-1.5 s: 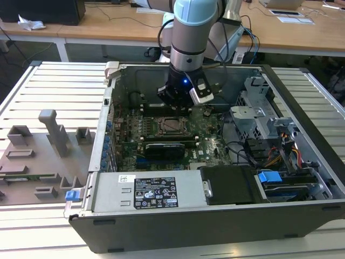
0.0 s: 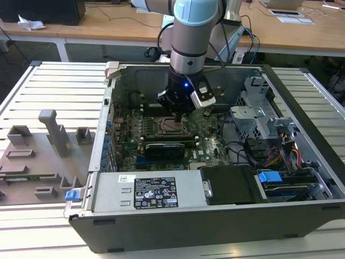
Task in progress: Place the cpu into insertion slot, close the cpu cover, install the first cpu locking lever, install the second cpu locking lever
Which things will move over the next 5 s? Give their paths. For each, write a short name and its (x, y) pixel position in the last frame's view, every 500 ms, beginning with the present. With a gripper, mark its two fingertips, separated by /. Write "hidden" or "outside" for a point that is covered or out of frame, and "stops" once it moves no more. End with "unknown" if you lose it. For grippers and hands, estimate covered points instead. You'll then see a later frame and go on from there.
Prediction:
gripper: (178, 121)/(178, 121) (178, 119)/(178, 119) (178, 117)/(178, 117) (179, 113)/(179, 113) (179, 110)/(179, 110) (180, 106)/(180, 106) (180, 103)/(180, 103) (180, 103)/(180, 103) (180, 103)/(180, 103) (180, 104)/(180, 104) (181, 106)/(181, 106)

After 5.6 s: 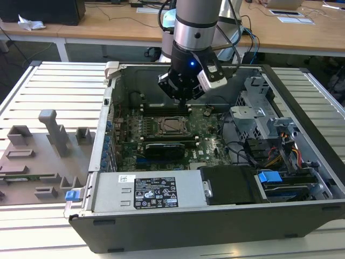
gripper: (181, 109)/(181, 109) (182, 113)/(182, 113) (183, 119)/(182, 119) (183, 121)/(183, 121) (182, 114)/(182, 114) (182, 113)/(182, 113) (182, 116)/(182, 116) (182, 118)/(182, 118) (182, 119)/(181, 119) (181, 120)/(181, 120) (181, 124)/(181, 124)

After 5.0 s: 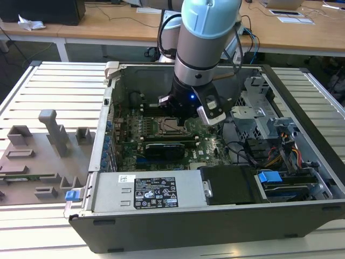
metal CPU locking lever: (171, 127) (171, 128) (171, 130) (170, 133) stops
gripper: (181, 124)/(181, 124) (178, 126)/(177, 126) (171, 130)/(170, 130) (166, 133)/(166, 133) (165, 134)/(165, 134) (161, 134)/(160, 134) (158, 135)/(157, 135) stops

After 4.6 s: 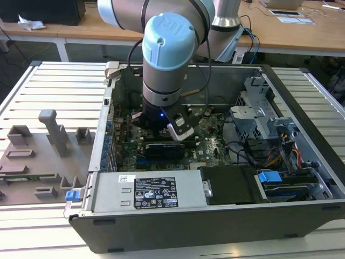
gripper: (156, 134)/(156, 134) (155, 134)/(155, 134) (155, 134)/(155, 134) (155, 133)/(155, 133) (155, 132)/(155, 132) (156, 129)/(156, 129) (157, 131)/(157, 131) (161, 130)/(160, 130) (171, 130)/(170, 130) (179, 130)/(178, 130) (180, 126)/(180, 126)

